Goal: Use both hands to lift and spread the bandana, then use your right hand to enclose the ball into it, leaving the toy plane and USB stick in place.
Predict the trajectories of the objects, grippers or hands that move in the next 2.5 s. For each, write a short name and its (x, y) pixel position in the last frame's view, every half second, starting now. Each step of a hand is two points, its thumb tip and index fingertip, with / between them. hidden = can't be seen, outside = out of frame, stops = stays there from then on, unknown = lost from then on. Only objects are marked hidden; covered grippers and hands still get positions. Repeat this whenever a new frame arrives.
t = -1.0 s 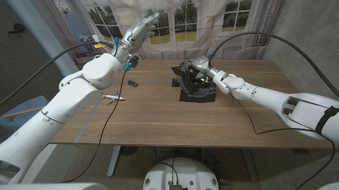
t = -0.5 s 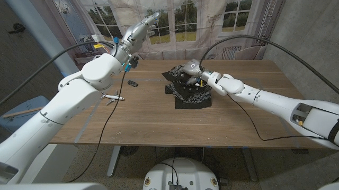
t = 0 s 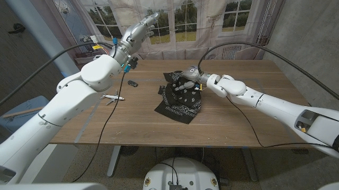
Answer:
black paisley bandana: (181, 99) (181, 100) (182, 101) (182, 104) stops
left robot hand: (158, 14)/(157, 21) (158, 15)/(157, 22) (157, 15)/(157, 22) (157, 15)/(156, 22) (154, 16)/(153, 23) (150, 22)/(149, 29)
right robot hand: (175, 90)/(175, 81) (177, 91)/(176, 82) (176, 87)/(177, 81) (175, 74)/(173, 76) (181, 55)/(173, 62) (191, 42)/(179, 49)

